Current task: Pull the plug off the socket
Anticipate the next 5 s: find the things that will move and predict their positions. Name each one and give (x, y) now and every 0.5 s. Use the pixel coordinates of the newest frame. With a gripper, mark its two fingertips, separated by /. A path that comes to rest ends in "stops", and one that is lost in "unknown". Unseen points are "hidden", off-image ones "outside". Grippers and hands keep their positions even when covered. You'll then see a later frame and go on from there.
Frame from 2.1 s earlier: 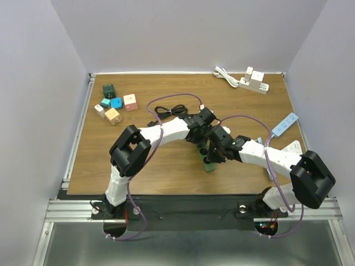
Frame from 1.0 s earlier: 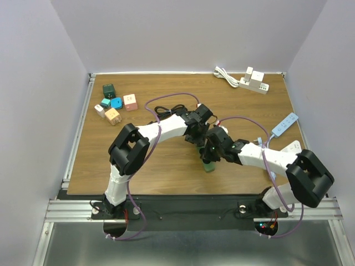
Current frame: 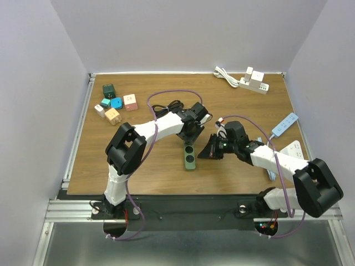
robot's left gripper: (183, 139)/(190, 144) (180, 136)/(196, 143) (183, 139)/(191, 140) (184, 141)/(190, 141) (183, 141)/(190, 141) (184, 141)/(190, 141) (183, 140)/(189, 141) (181, 137)/(188, 138) (178, 140)/(184, 138) (178, 135)/(184, 134) (175, 120)/(182, 118)
robot's right gripper: (197, 156)/(197, 156) (193, 157)/(193, 157) (194, 155)/(194, 155) (191, 155)/(191, 155) (188, 155)/(188, 155) (185, 152)/(185, 152) (185, 151)/(185, 151) (183, 151)/(183, 151) stops

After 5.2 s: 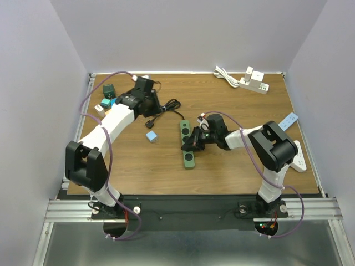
light blue plug: (152, 137) (152, 137) (152, 137) (152, 137) (152, 137) (152, 137) (150, 136) (135, 130) (123, 120) stops
robot's left gripper: (154, 113)/(161, 111) (122, 122)/(128, 120) (116, 124)/(123, 121) (109, 116)/(125, 107) (146, 136)/(163, 129) (147, 144)/(162, 135) (147, 142)/(158, 135) (127, 135)/(135, 129) (114, 119)/(124, 111) (115, 114)/(129, 104) (118, 121)/(132, 112)
robot's right gripper: (184, 149)/(184, 149) (196, 146)/(196, 146) (198, 140)/(198, 140) (197, 140)/(201, 141) (197, 140)/(203, 142) (199, 142)/(205, 144) (200, 142)/(204, 144) (201, 145)/(204, 146) (194, 139)/(205, 141) (174, 140)/(190, 137) (182, 140)/(197, 137)

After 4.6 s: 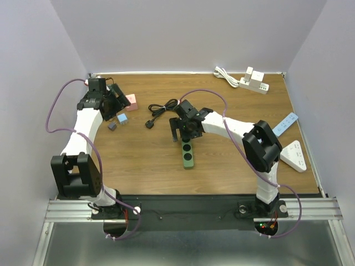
green power strip: (187, 144) (187, 144) (205, 138) (254, 135) (258, 135) (263, 136) stops
robot's left gripper: (115, 114)/(129, 104) (119, 122)/(133, 113) (122, 122)/(136, 113) (131, 121)/(145, 113) (129, 119)/(144, 111) (119, 96)/(136, 90) (112, 81)/(131, 77) (122, 84)/(139, 80) (130, 88)/(145, 83) (131, 97)/(146, 90) (136, 99)/(150, 93)
robot's right gripper: (176, 139)/(193, 136) (182, 142)/(194, 139) (203, 135)/(212, 137) (254, 131)/(261, 138) (258, 128)/(269, 142) (251, 110)/(264, 121) (250, 98)/(263, 107) (253, 90)/(265, 99) (268, 72)/(282, 83) (258, 73)/(274, 80) (248, 78)/(264, 81)

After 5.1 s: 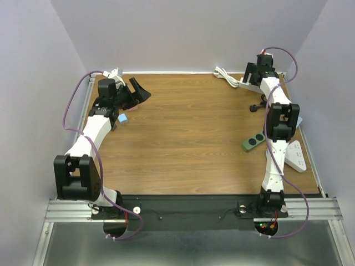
white power strip with adapters: (254, 84) (254, 84) (254, 84) (254, 84) (247, 86) (200, 108) (190, 125) (191, 120) stops
robot's left gripper: (137, 100)/(150, 94) (138, 102)/(151, 96) (139, 99)/(152, 93) (139, 99)/(151, 93) (138, 100)/(151, 93) (139, 102)/(151, 95) (159, 106)/(170, 101) (168, 110)/(179, 105) (175, 113)/(180, 111) (179, 110)/(179, 110) (179, 111)/(181, 111)
robot's right gripper: (249, 79)/(264, 83) (256, 72)/(262, 74) (249, 77)/(265, 81) (252, 77)/(263, 80) (241, 83)/(251, 84) (195, 109)/(205, 105) (191, 123)/(201, 118) (190, 117)/(202, 115) stops

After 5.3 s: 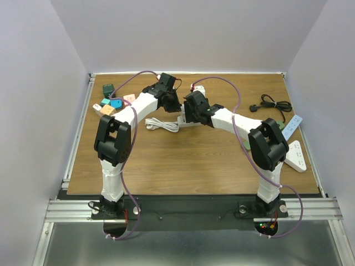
white power strip with adapters: (192, 119) (192, 119) (192, 119) (193, 119) (195, 120) (196, 120) (197, 120) (199, 120) (201, 120) (204, 120) (204, 120)
robot's left gripper: (179, 110)/(181, 110) (183, 107)/(183, 107) (181, 114)/(181, 114) (177, 124)/(177, 124) (180, 125)/(180, 125) (185, 122)/(185, 122) (184, 122)/(184, 122) (185, 122)/(185, 122) (187, 122)/(187, 122) (190, 122)/(190, 122) (189, 119)/(189, 119)
robot's right gripper: (189, 118)/(201, 116) (189, 118)/(201, 116) (189, 118)/(201, 116) (191, 118)/(202, 116) (191, 119)/(203, 117) (191, 118)/(203, 117) (191, 119)/(203, 117) (194, 118)/(206, 116) (196, 117)/(208, 116) stops

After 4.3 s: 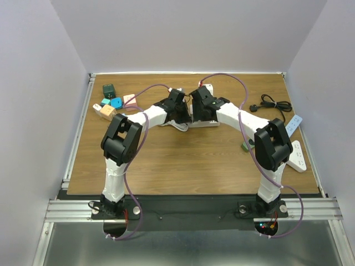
white power strip with adapters: (204, 120) (204, 120) (205, 120) (204, 120) (203, 120) (202, 119) (201, 119) (204, 118) (206, 118) (209, 118) (212, 119)
robot's left gripper: (189, 122)/(189, 122) (189, 119)/(189, 119) (188, 120)/(188, 120) (187, 122)/(187, 122) (190, 125)/(190, 125) (194, 124)/(194, 124) (192, 123)/(192, 123) (195, 123)/(195, 123) (198, 123)/(198, 123) (200, 123)/(200, 123) (202, 122)/(202, 122)
robot's right gripper: (198, 117)/(210, 116) (198, 117)/(210, 114) (197, 118)/(209, 115) (196, 120)/(211, 117) (198, 119)/(209, 117) (196, 119)/(208, 117) (196, 118)/(208, 117) (198, 117)/(210, 116) (201, 116)/(213, 115) (204, 116)/(216, 116) (206, 117)/(218, 118)

